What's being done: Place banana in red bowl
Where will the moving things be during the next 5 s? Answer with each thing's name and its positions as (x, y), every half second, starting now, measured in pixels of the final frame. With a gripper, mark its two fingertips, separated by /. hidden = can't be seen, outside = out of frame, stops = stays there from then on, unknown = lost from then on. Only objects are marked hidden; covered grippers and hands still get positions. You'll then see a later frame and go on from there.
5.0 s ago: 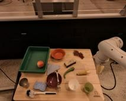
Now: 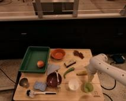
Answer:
robot's right gripper: (89, 82)/(85, 69) (89, 82)/(85, 69) (89, 82)/(84, 70) (89, 82)/(84, 70) (89, 82)/(83, 70) (89, 82)/(83, 70) (89, 81)/(83, 70) (90, 81)/(84, 70) (90, 81)/(84, 70) (91, 82)/(85, 70) (92, 82)/(85, 70)

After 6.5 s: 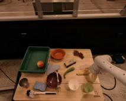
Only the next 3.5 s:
yellow banana: (83, 73) (83, 74) (84, 75) (84, 75) (84, 73) (83, 70) (83, 67) (83, 64)
robot's right gripper: (93, 82)/(86, 70) (92, 82)/(85, 70) (90, 80)/(85, 72) (87, 77)/(86, 75) (89, 74)/(89, 73) (92, 70)/(91, 70) (88, 68)/(88, 67) (86, 64)/(85, 63)

